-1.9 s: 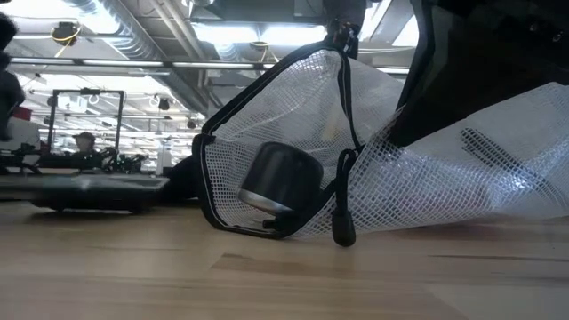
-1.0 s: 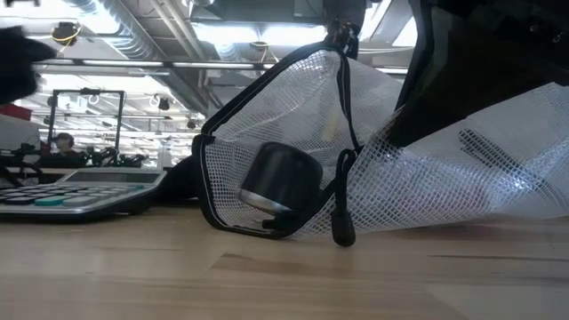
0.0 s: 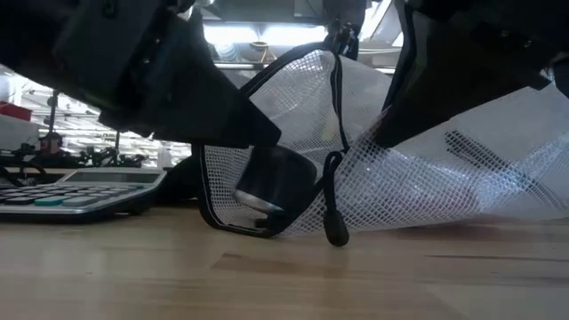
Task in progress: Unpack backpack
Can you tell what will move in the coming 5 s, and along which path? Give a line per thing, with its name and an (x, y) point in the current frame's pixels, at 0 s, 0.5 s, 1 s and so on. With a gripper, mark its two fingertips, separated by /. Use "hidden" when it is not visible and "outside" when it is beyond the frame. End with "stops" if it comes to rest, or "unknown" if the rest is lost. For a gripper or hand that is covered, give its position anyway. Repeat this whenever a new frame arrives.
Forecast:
white mesh zipper pouch: (398, 147) (400, 150) (402, 150) (404, 149) (408, 149) (415, 150) (421, 151) (425, 151) (425, 151) (425, 151) (427, 146)
black and silver handheld device with round head: (311, 188) (325, 185) (329, 185) (333, 184) (337, 183) (340, 182) (343, 180) (345, 180) (345, 180) (336, 175) (296, 148)
red and white playing card box: (455, 196) (453, 195) (460, 196) (467, 197) (472, 198) (475, 198) (477, 199) (478, 199) (478, 199) (487, 201) (493, 204)
black pen with white lettering: (321, 220) (331, 219) (333, 218) (336, 218) (338, 218) hidden hidden hidden hidden hidden (325, 216)
black click pen: (502, 168) (501, 170) (500, 173) (498, 175) (496, 177) (492, 176) (487, 175) (485, 175) (485, 175) (501, 176) (501, 178)
left gripper: (277, 139)/(274, 132) (307, 190)/(311, 169) (318, 190)/(323, 168) (329, 190)/(335, 166) (336, 189)/(343, 166) (340, 186)/(346, 166) (343, 184)/(349, 167) (344, 182)/(349, 168) (343, 182)/(347, 169) (336, 174)/(340, 163) (287, 117)/(292, 101)

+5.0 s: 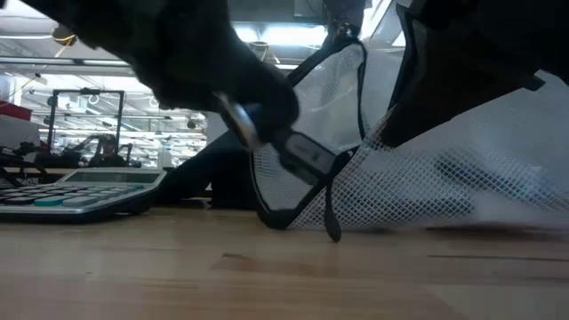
white mesh zipper pouch: (427, 146) (425, 146) (426, 146) (428, 146) (431, 147) (445, 147) (452, 147) (458, 151) (455, 149) stops
black and silver handheld device with round head: (296, 148) (249, 147) (177, 127) (168, 141) (195, 165) (226, 180) (249, 187) (245, 189) (240, 190) (236, 190) (234, 190)
red and white playing card box: (493, 204) (489, 208) (490, 208) (493, 208) (496, 208) (511, 210) (517, 209) (523, 209) (524, 211) stops
black pen with white lettering: (325, 216) (309, 216) (316, 215) (320, 215) (325, 215) (336, 214) (338, 213) (338, 213) hidden hidden hidden
black click pen: (501, 178) (498, 188) (494, 202) (493, 206) (493, 208) (507, 209) (514, 205) (521, 207) (524, 214) (525, 217) (527, 219)
left gripper: (287, 117)/(292, 101) (238, 108)/(243, 92) (171, 75)/(176, 59) (157, 100)/(167, 81) (171, 149)/(184, 125) (188, 172)/(199, 147) (204, 182)/(216, 157) (204, 182)/(216, 164) (208, 175)/(210, 165) (214, 138)/(216, 130) (234, 94)/(238, 86)
right gripper: (387, 145)/(381, 134) (388, 144)/(382, 134) (389, 142)/(385, 132) (391, 141)/(386, 131) (394, 140)/(389, 130) (415, 137)/(410, 127) (424, 135)/(419, 125) (430, 136)/(425, 126) (433, 136)/(428, 126) (433, 134)/(429, 125) (447, 133)/(442, 122)

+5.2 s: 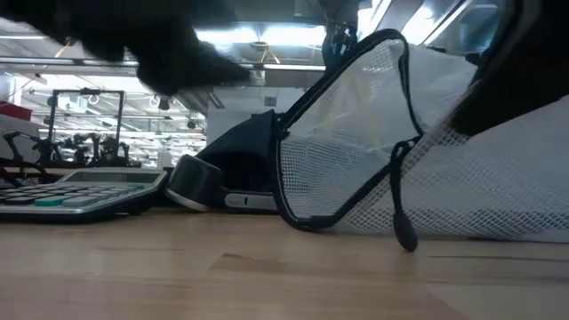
white mesh zipper pouch: (449, 148) (445, 148) (456, 155) (461, 160) (466, 164) (472, 166) (474, 167) (469, 167) (464, 166) stops
red and white playing card box: (529, 215) (529, 215) (539, 217) (543, 217) (547, 219) (549, 220) (548, 220) (542, 218) (538, 217) (538, 217) (529, 213)
left gripper: (245, 80)/(249, 73) (361, 141)/(365, 128) (365, 181)/(370, 171) (361, 210)/(367, 194) (360, 230)/(361, 207) (365, 232)/(353, 200) (363, 231)/(354, 196) (353, 231)/(349, 193) (345, 231)/(346, 191) stops
right gripper: (457, 132)/(452, 122) (472, 132)/(466, 122) (503, 137)/(495, 125) (510, 141)/(501, 129) (514, 144)/(504, 132) outside outside outside outside outside outside

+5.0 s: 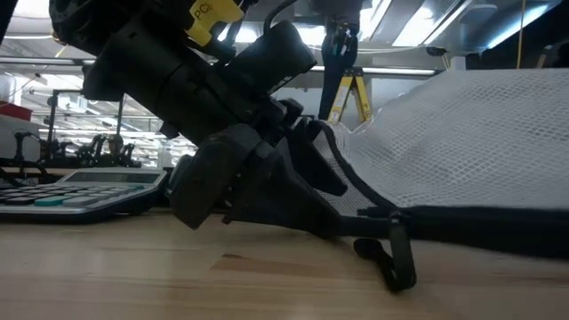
white mesh zipper pouch: (464, 164) (458, 164) (448, 147) (439, 132) (433, 128) (428, 123) (431, 105) (436, 90) (451, 130) (467, 167) (467, 168)
red and white playing card box: (529, 213) (498, 204) (471, 192) (448, 181) (442, 180) (437, 179) (438, 162) (442, 149) (457, 180) (471, 207) (471, 207)
black pen with white lettering: hidden (387, 216) (364, 216) (345, 216) (342, 215) stops
left gripper: (345, 231)/(345, 190) (320, 203)/(324, 163) (294, 217)/(317, 178) (280, 210)/(314, 175) (313, 115)/(327, 99) (347, 21)/(340, 22) (365, 14)/(372, 4) (374, 31)/(401, 6) (365, 24)/(385, 8) (357, 9)/(370, 2) (367, 34)/(356, 28)
right gripper: outside (542, 58)/(533, 52) (500, 40)/(491, 35) (464, 27)/(455, 22) (451, 27)/(442, 22) (438, 27)/(429, 22) outside outside outside outside outside

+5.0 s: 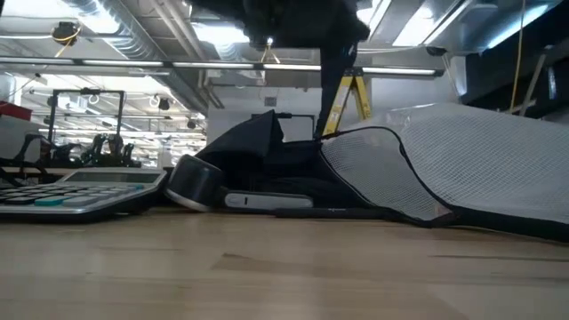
white mesh zipper pouch: (467, 168) (467, 168) (467, 168) (467, 168) (466, 169) (455, 171) (444, 161) (437, 143) (438, 102) (435, 79) (398, 50)
red and white playing card box: (471, 207) (471, 207) (471, 207) (471, 207) (470, 207) (459, 206) (444, 201) (432, 196) (416, 206) (405, 213) (403, 213)
black pen with white lettering: (338, 213) (338, 213) (338, 213) (338, 213) (337, 213) (329, 213) (325, 213) (325, 213) (302, 213) (285, 213) (284, 213)
left gripper: (367, 34)/(356, 28) (372, 72)/(365, 68) (363, 92)/(368, 77) (353, 106)/(360, 94) (348, 115)/(357, 103) (345, 120)/(354, 108) (343, 122)/(353, 110) (344, 122)/(352, 110) (345, 92)/(350, 82) (344, 74)/(347, 65) (337, 59)/(338, 43)

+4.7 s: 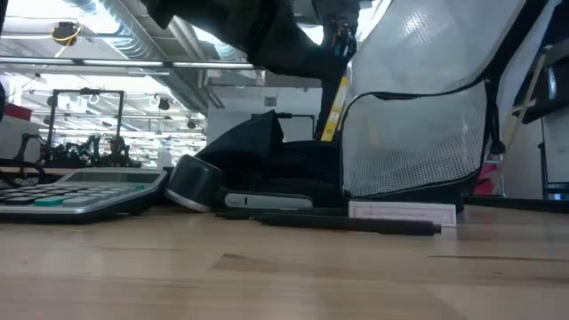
white mesh zipper pouch: (431, 78) (376, 32) (361, 26) (388, 101) (395, 115) (394, 114) (394, 114) (394, 114) (391, 114) (367, 114) (341, 117)
red and white playing card box: (403, 213) (403, 213) (404, 213) (404, 213) (404, 213) (404, 213) (404, 213) (400, 213) (392, 213) stops
black pen with white lettering: (284, 213) (284, 213) (284, 213) (284, 213) (284, 213) (284, 213) (284, 213) (280, 214) (273, 214) stops
left gripper: (343, 76)/(347, 65) (334, 47)/(333, 29) (271, 53)/(263, 22) (240, 41)/(233, 7) (178, 40)/(132, 1) (168, 67)/(121, 25) (167, 72)/(120, 27) (169, 74)/(124, 28) (170, 77)/(127, 32) (170, 79)/(129, 36) (170, 81)/(129, 40)
right gripper: outside outside outside (431, 75)/(427, 46) (453, 56)/(428, 52) outside (468, 194)/(476, 176) (453, 209)/(457, 185) (421, 214)/(424, 189) (405, 214)/(393, 190) (403, 218)/(379, 192)

